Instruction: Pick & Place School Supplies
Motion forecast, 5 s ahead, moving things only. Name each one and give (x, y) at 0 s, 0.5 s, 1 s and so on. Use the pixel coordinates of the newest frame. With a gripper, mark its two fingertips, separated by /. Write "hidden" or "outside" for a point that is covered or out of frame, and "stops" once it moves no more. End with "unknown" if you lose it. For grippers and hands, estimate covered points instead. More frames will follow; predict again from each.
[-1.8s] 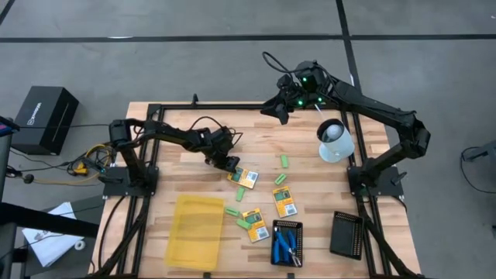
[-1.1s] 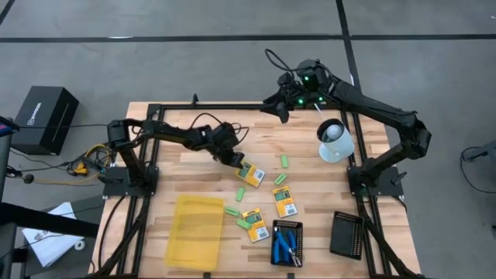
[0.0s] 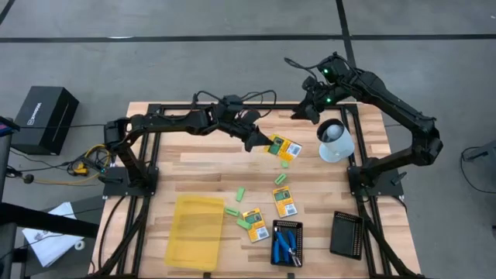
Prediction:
yellow crayon box: (284, 147) (285, 145) (286, 143) (287, 141) (287, 135) (287, 130) (287, 131) (293, 137) (313, 166) (336, 194) (343, 208)
robot's left gripper: (273, 143)/(273, 143) (276, 140)/(276, 140) (276, 136)/(276, 136) (277, 132)/(277, 132) (277, 129)/(277, 129) (277, 125)/(277, 125) (277, 125)/(277, 125) (273, 112)/(273, 114) (267, 104)/(268, 107) stops
robot's right gripper: (290, 119)/(292, 112) (297, 128)/(295, 123) (300, 140)/(297, 136) (298, 140)/(297, 135) (295, 138)/(294, 133) (293, 140)/(291, 135) (292, 136)/(291, 135) (298, 141)/(298, 141) (320, 167)/(320, 166) (342, 196)/(342, 196) (356, 210)/(356, 209)

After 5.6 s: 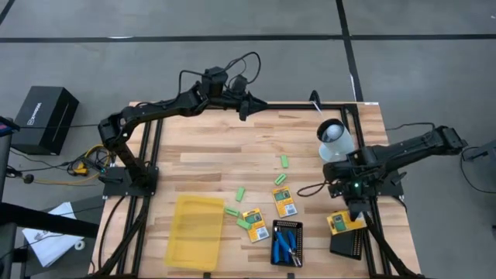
yellow crayon box: (346, 222) (285, 197) (226, 193) (210, 201) (201, 210) (198, 213) stops
robot's left gripper: (268, 104)/(268, 107) (268, 105)/(268, 107) (248, 78)/(249, 79) (231, 62)/(231, 64) (223, 59)/(223, 61) (223, 59)/(223, 61) (223, 61)/(223, 62) (224, 72)/(224, 74) (225, 90)/(226, 92) (231, 115)/(232, 117) (236, 114)/(238, 115)
robot's right gripper: (352, 221)/(352, 221) (291, 200)/(290, 200) (228, 193)/(228, 192) (193, 203)/(193, 203) (201, 215)/(201, 215) (201, 217)/(201, 213) (188, 195)/(186, 193) (202, 179)/(203, 177) (246, 165)/(247, 161) (274, 158)/(275, 154) (291, 177)/(292, 173)

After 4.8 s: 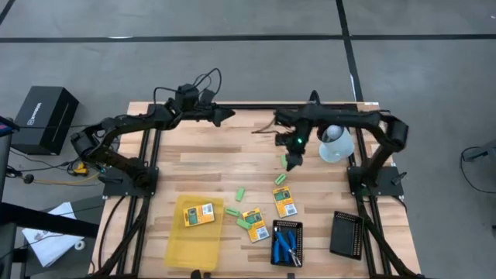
yellow crayon box: (284, 201) (284, 201) (284, 201) (284, 201) (284, 201) (284, 201) (284, 202) (284, 203) (284, 204) (277, 198) (258, 179)
robot's left gripper: (234, 111)/(235, 113) (241, 125)/(243, 126) (243, 130)/(246, 131) (237, 141)/(240, 142) (238, 141)/(240, 142) (239, 143)/(241, 144) (239, 143)/(242, 144) (240, 144)/(242, 145) (240, 144)/(242, 145) (242, 141)/(244, 142) (238, 126)/(239, 127)
robot's right gripper: (288, 171)/(288, 166) (289, 176)/(288, 172) (291, 182)/(290, 178) (284, 184)/(284, 181) (285, 189)/(285, 186) (283, 189)/(282, 186) (284, 191)/(283, 189) (285, 195)/(285, 193) (285, 193)/(285, 193) (278, 185)/(278, 185) (262, 170)/(262, 170)

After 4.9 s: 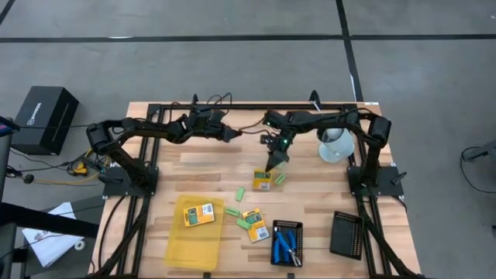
yellow crayon box: (263, 180) (239, 174) (216, 189) (199, 199) (201, 218) (208, 227) (214, 234) (211, 234) stops
robot's left gripper: (240, 131)/(242, 132) (231, 117)/(233, 117) (232, 121)/(233, 122) (232, 121)/(233, 121) (232, 121)/(233, 122) (232, 121)/(233, 122) (232, 120)/(233, 121) (236, 115)/(237, 116) (238, 101)/(239, 102) (235, 139)/(237, 141) (234, 173)/(235, 176)
robot's right gripper: (265, 172)/(265, 172) (244, 165)/(244, 165) (223, 179)/(223, 179) (203, 192)/(203, 192) (202, 210)/(202, 210) (205, 212)/(204, 211) (205, 207)/(203, 206) (208, 197)/(206, 197) (222, 161)/(218, 160) (252, 156)/(250, 153) (257, 139)/(254, 136)

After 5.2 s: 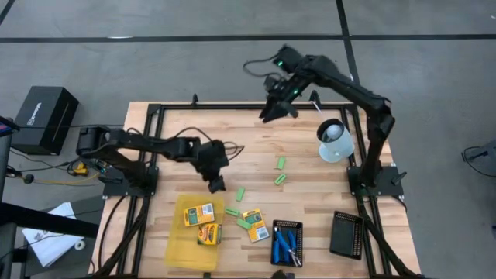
yellow crayon box: (199, 215) (199, 215) (199, 215) (196, 217) (188, 221) (183, 222) (180, 219) stops
yellow crayon box: (209, 234) (209, 234) (209, 234) (203, 240) (190, 252) (182, 255) (178, 253) (177, 250) stops
yellow plastic tray: (195, 232) (195, 232) (195, 232) (190, 235) (180, 239) (173, 240) (170, 238) stops
robot's left gripper: (224, 186)/(225, 189) (209, 215)/(210, 218) (217, 223)/(218, 225) (218, 237)/(219, 239) (200, 250)/(201, 253) (195, 251)/(197, 254) (187, 250)/(188, 253) (183, 244)/(184, 246) (179, 244)/(181, 247) (175, 248)/(177, 250) (187, 243)/(189, 244)
robot's right gripper: (263, 123)/(261, 119) (273, 108)/(270, 104) (272, 109)/(270, 104) (273, 109)/(270, 105) (273, 110)/(270, 105) (274, 108)/(271, 104) (274, 109)/(272, 104) (275, 109)/(272, 104) (277, 105)/(275, 101) (277, 105)/(274, 100) (276, 96)/(274, 92)

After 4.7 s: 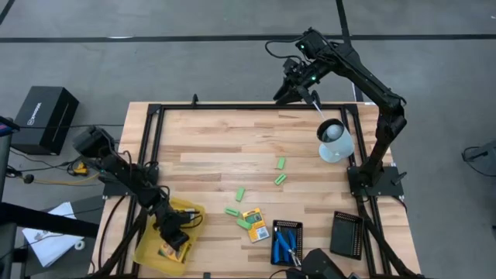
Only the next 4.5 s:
robot's left gripper: (175, 249)/(177, 250) (201, 226)/(203, 226) (224, 177)/(226, 177) (252, 166)/(254, 169) (256, 182)/(257, 186) (254, 192)/(255, 197) (251, 203)/(253, 206) (251, 211)/(252, 215) (248, 209)/(250, 213) (248, 218)/(249, 221)
robot's right gripper: (276, 104)/(274, 100) (277, 88)/(275, 83) (281, 82)/(279, 78) (281, 83)/(279, 79) (281, 83)/(279, 79) (281, 83)/(279, 79) (279, 85)/(277, 81) (279, 85)/(277, 81) (279, 87)/(277, 82) (277, 91)/(275, 86)

